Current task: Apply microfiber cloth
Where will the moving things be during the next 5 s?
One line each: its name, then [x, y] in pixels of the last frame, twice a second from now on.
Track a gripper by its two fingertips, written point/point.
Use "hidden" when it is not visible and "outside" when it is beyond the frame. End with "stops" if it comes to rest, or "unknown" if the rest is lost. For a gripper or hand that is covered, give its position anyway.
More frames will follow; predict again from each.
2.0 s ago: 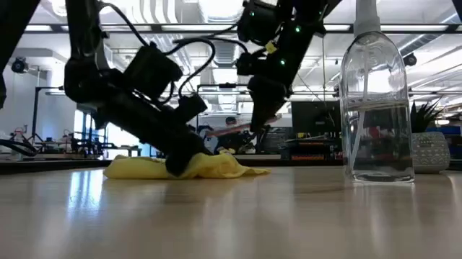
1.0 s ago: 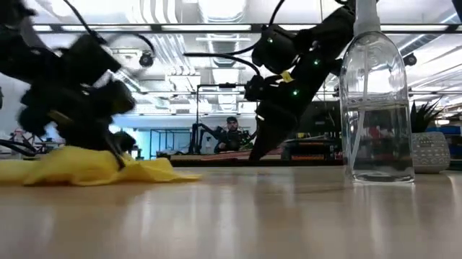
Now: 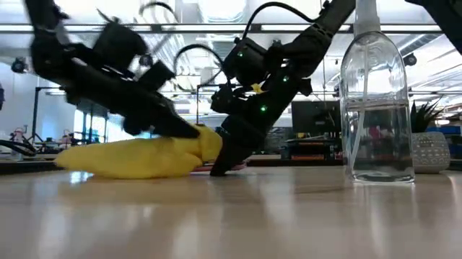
yellow microfiber cloth: [144, 154] [136, 159] [132, 162] [150, 156] [151, 157] [149, 163] [166, 164] [162, 165] [164, 164] [170, 164] [139, 163]
left gripper: [197, 136]/[200, 132] [188, 148]/[191, 144] [183, 154]/[186, 150] [193, 135]/[196, 131] [188, 128]/[190, 124] [180, 153]/[183, 149] [213, 154]/[216, 150] [201, 154]/[204, 150] [198, 155]/[201, 151] [203, 154]/[206, 151] [155, 159]/[159, 155]

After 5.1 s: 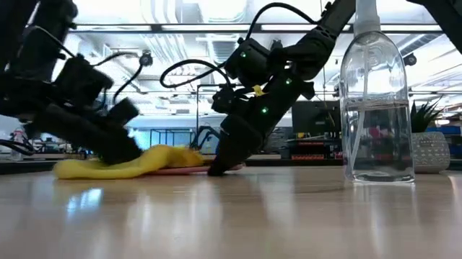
yellow microfiber cloth: [131, 163] [158, 163] [185, 164] [152, 165] [146, 163] [158, 163] [161, 164] [132, 163] [127, 163] [122, 164] [120, 164]
left gripper: [143, 160]/[147, 156] [182, 155]/[186, 152] [222, 151]/[224, 147] [179, 156]/[183, 153] [182, 151]/[185, 147] [187, 153]/[190, 149] [180, 156]/[184, 152] [139, 160]/[144, 156] [137, 159]/[141, 156] stops

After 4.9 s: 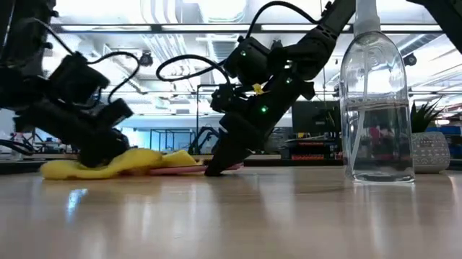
yellow microfiber cloth: [118, 164] [128, 164] [137, 165] [135, 164] [133, 163] [146, 164] [160, 165] [173, 165] [127, 163] [117, 164] [111, 164]
phone in pink case: [196, 169] [197, 169] [197, 169] [197, 169] [198, 168] [198, 168] [198, 168] [198, 168] [193, 169] [199, 168] [207, 153]
left gripper: [131, 158]/[136, 155] [154, 158]/[158, 155] [178, 158]/[181, 155] [169, 158]/[173, 154] [160, 157]/[164, 153] [179, 155]/[182, 151] [197, 153]/[201, 149] [216, 151]/[219, 147] [140, 158]/[144, 154] [133, 158]/[137, 154] [145, 152]/[149, 148]
right gripper: [206, 176]/[216, 170] [207, 176]/[216, 170] [207, 176]/[217, 170] [208, 176]/[217, 170] [208, 176]/[217, 170] [208, 176]/[218, 170] [209, 176]/[218, 170] [209, 176]/[219, 170] [208, 176]/[217, 170] [214, 176]/[222, 170] [222, 160]/[229, 155]

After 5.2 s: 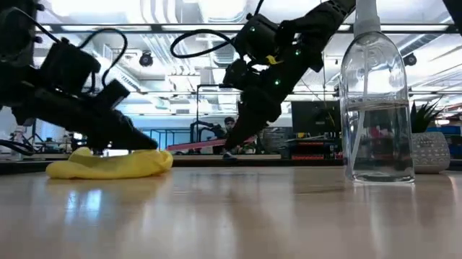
yellow microfiber cloth: [110, 164] [110, 164] [110, 164] [110, 164] [110, 164] [110, 164] [110, 164] [110, 164] [111, 164] [119, 164] [161, 153]
phone in pink case: [212, 143] [214, 142] [216, 142] [216, 142] [216, 142] [217, 127] [172, 114] [166, 88] [165, 94] [164, 101] [168, 115]
left gripper: [154, 149]/[158, 145] [168, 150]/[174, 144] [188, 134]/[193, 131] [197, 153]/[200, 141] [198, 159]/[204, 149] [195, 146]/[200, 138] [144, 132]/[153, 125] [141, 106]/[144, 103] [140, 112]/[143, 109] [139, 117]/[142, 114] [141, 131]/[144, 127]
right gripper: [226, 150]/[233, 145] [229, 150]/[237, 146] [230, 151]/[238, 147] [229, 150]/[237, 147] [228, 151]/[237, 147] [226, 131]/[233, 129] [227, 98]/[222, 89] [169, 97]/[181, 110] [130, 146]/[156, 147] [137, 171]/[156, 165] [175, 144]/[184, 140]

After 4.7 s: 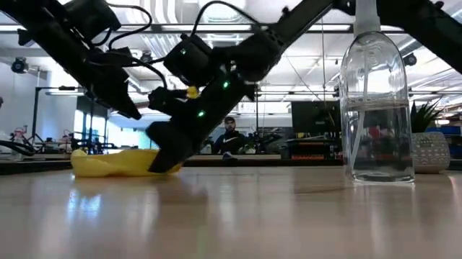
yellow microfiber cloth: [124, 163] [186, 147] [232, 137] [224, 150] [222, 153] [221, 156] [222, 159] [233, 160] [235, 161] [228, 161] [247, 161]
phone in pink case: [163, 103] [172, 122] [183, 142] [198, 157] [200, 160] [201, 163] stops
left gripper: [138, 119]/[142, 116] [142, 139]/[146, 135] [149, 158]/[153, 155] [163, 176]/[167, 171] [165, 177]/[169, 171] [167, 177]/[172, 171] [169, 178]/[173, 171] [168, 177]/[173, 171] [168, 177]/[173, 171] [168, 177]/[173, 171] [164, 176]/[168, 171]
right gripper: [149, 171]/[160, 167] [193, 126]/[200, 123] [217, 100]/[222, 97] [177, 138]/[182, 135] [175, 143]/[180, 140] [173, 148]/[178, 145] [176, 154]/[180, 150] [194, 162]/[199, 158] [191, 164]/[196, 160] [182, 161]/[188, 157] [210, 166]/[215, 163]

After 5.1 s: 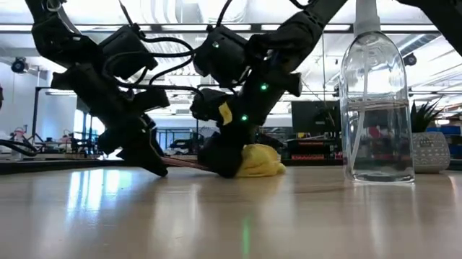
yellow microfiber cloth: [253, 161] [258, 160] [239, 159] [254, 159] [261, 155] [259, 151] [262, 148] stops
phone in pink case: [198, 165] [196, 165] [201, 153] [197, 152] [195, 158] [198, 172] [202, 172] stops
clear spray bottle: [376, 99] [376, 99] [376, 99] [376, 99] [376, 99] [378, 99] [386, 99] [393, 99] stops
left gripper: [163, 176]/[167, 170] [161, 176]/[165, 170] [173, 163]/[180, 158] [170, 155]/[177, 152] [156, 153]/[162, 149] [153, 165]/[160, 160] [172, 169]/[179, 163] [191, 173]/[199, 166] [181, 170]/[187, 164] [179, 169]/[185, 165] [183, 171]/[191, 167]
right gripper: [217, 168]/[222, 164] [219, 169]/[225, 165] [191, 155]/[196, 151] [217, 165]/[223, 162] [232, 150]/[238, 146] [244, 131]/[249, 128] [256, 123]/[261, 119] [268, 114]/[272, 109] [264, 114]/[269, 109] [261, 114]/[265, 110] [258, 115]/[263, 111]

